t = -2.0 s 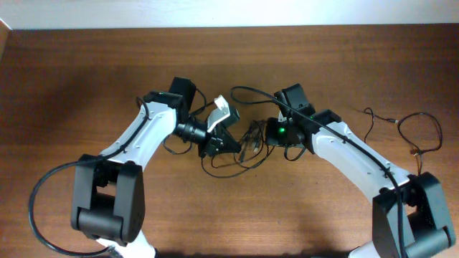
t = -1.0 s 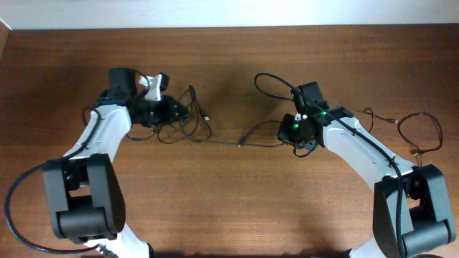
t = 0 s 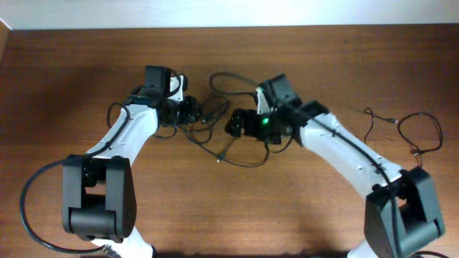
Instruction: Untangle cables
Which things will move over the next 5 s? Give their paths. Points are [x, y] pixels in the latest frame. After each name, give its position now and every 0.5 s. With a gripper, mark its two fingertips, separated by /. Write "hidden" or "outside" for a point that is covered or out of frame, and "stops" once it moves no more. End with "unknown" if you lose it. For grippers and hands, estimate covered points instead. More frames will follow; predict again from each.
black cable: [217, 139] [217, 139] [217, 139] [217, 139] [218, 140] [220, 144] [227, 144] [228, 145] [222, 136] [221, 140] [220, 147]
black USB cable: [213, 126] [212, 128] [212, 128] [212, 128] [212, 130] [215, 138] [219, 136] [220, 136] [229, 133] [233, 141] [235, 150]
robot's left gripper: [190, 115]/[202, 112] [155, 129]/[179, 109] [152, 131]/[175, 110] [151, 132]/[174, 111] [162, 122]/[181, 107] [179, 118]/[182, 115] [192, 121]/[201, 117] [196, 120]/[204, 118] [187, 120]/[187, 120] [179, 120]/[179, 120] [179, 120]/[179, 120]
robot's right gripper: [227, 129]/[254, 135] [191, 111]/[212, 107] [212, 131]/[224, 129] [196, 122]/[207, 115] [200, 124]/[200, 124] [202, 138]/[202, 138] [214, 129]/[214, 129] [214, 129]/[215, 129] [220, 127]/[220, 127] [255, 108]/[256, 108] [257, 127]/[266, 123]

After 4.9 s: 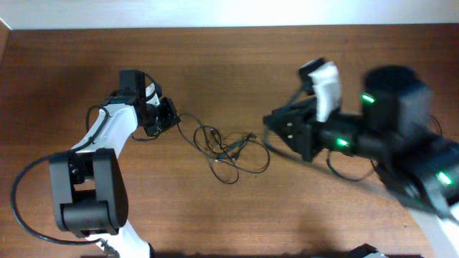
black USB cable: [235, 150] [235, 150] [235, 150] [235, 150] [235, 150] [235, 150] [238, 144] stops
robot's left gripper: [179, 120]/[179, 120] [179, 120]/[179, 120] [179, 120]/[179, 120] [179, 120]/[179, 120] [179, 120]/[179, 120] [179, 120]/[179, 120] [173, 121]/[173, 121] [169, 123]/[169, 123] stops
robot's right gripper: [267, 119]/[273, 114] [228, 158]/[239, 158] [228, 156]/[238, 155] [225, 160]/[235, 158] [227, 159]/[231, 158] [234, 160]/[234, 160] [292, 153]/[292, 153] [311, 143]/[311, 143] [276, 154]/[276, 154] [227, 173]/[227, 173] [215, 177]/[236, 171]

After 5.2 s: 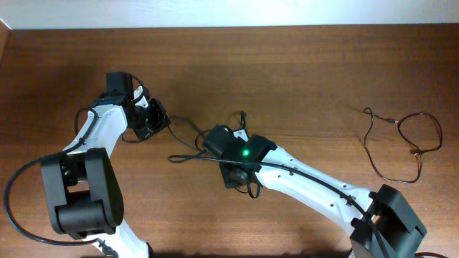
black USB cable: [236, 143] [239, 146] [241, 147] [241, 147] [241, 147] [243, 143] [253, 133] [282, 134] [282, 134] [264, 129] [271, 128]
robot's right gripper: [235, 175]/[243, 172] [240, 148]/[261, 149] [230, 123]/[244, 126] [235, 124]/[244, 127] [227, 125]/[239, 128] [223, 131]/[223, 131] [221, 97]/[221, 97] [376, 113]/[376, 114] [366, 138]/[366, 138] [287, 112]/[288, 112] [292, 137]/[323, 147]

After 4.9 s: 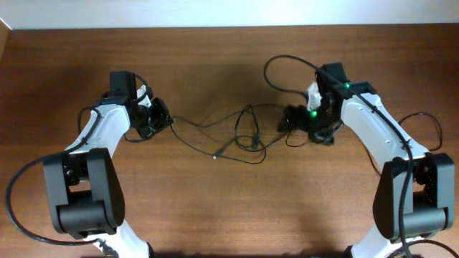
black cable: [219, 138] [219, 138] [219, 138] [220, 138] [226, 135] [236, 133] [236, 133] [240, 136] [236, 133] [216, 131] [177, 125]
black USB cable: [268, 128] [274, 128] [274, 128] [272, 129] [271, 131] [270, 133] [270, 133] [270, 133] [270, 133] [266, 133] [261, 134]
robot's left gripper: [171, 122]/[171, 122] [171, 122]/[172, 121] [171, 122]/[172, 121] [171, 122]/[172, 121] [186, 113]/[198, 107] [195, 118]/[195, 118] [202, 135]/[223, 120] [219, 143]/[226, 138] [218, 135]/[230, 124] [214, 130]/[224, 117] [182, 126]/[182, 126]
robot's right gripper: [279, 129]/[307, 139] [262, 127]/[290, 126] [257, 121]/[267, 120] [248, 117]/[257, 116] [250, 119]/[250, 119] stops

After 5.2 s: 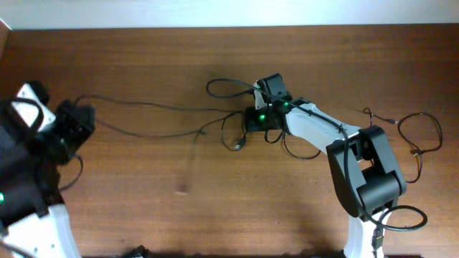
black cable: [162, 123] [158, 153] [171, 151] [175, 150] [163, 149] [157, 147] [161, 148] [155, 146] [155, 147] [151, 153] [146, 155]
black USB cable: [258, 134] [247, 136] [249, 137] [247, 136] [236, 128] [228, 123] [231, 120] [229, 118] [229, 119] [227, 118] [226, 118]
robot's left gripper: [94, 109]/[94, 109] [117, 142]/[134, 127] [210, 124]/[224, 125] [217, 122]/[217, 122] [227, 121]/[227, 121] [193, 104]/[193, 104] [217, 110]/[217, 110] [185, 102]/[185, 102] [181, 105]/[181, 105] stops
robot's right gripper: [247, 122]/[247, 122] [247, 122]/[247, 122] [241, 124]/[241, 124] [236, 127]/[244, 129] [236, 132]/[247, 132] [225, 133]/[243, 136] [227, 119]/[241, 121] [240, 126]/[245, 127] [220, 124]/[244, 122] [198, 142]/[216, 132] [181, 154]/[190, 147]

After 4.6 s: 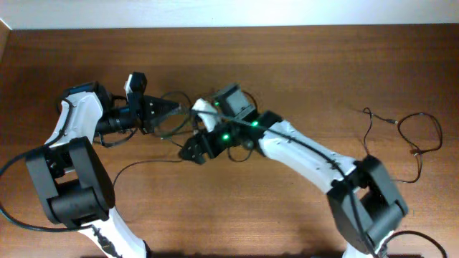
black cable: [150, 155] [145, 155] [146, 159] [173, 162] [285, 102] [398, 171] [402, 142] [371, 140] [368, 131] stops
black USB cable: [226, 118] [226, 118] [228, 118] [230, 118] [230, 118] [230, 118] [230, 118] [230, 118] [230, 118] [230, 118] [255, 98]
robot's left gripper: [179, 105]/[179, 105] [179, 105]/[179, 105] [179, 105]/[179, 105] [176, 109]/[177, 101] [174, 112]/[180, 111] [174, 112]/[180, 112] [174, 112]/[180, 111] [174, 111]/[180, 111] [173, 110]/[180, 111] [166, 118]/[178, 112] [166, 118]/[178, 112]
robot's right gripper: [183, 154]/[200, 141] [176, 158]/[194, 145] [166, 170]/[170, 155] [202, 147]/[202, 147] [302, 77]/[302, 77] outside [445, 70]/[445, 70] [346, 96]/[375, 112] [261, 101]/[289, 102] [216, 104]/[228, 101] [226, 63]/[226, 62]

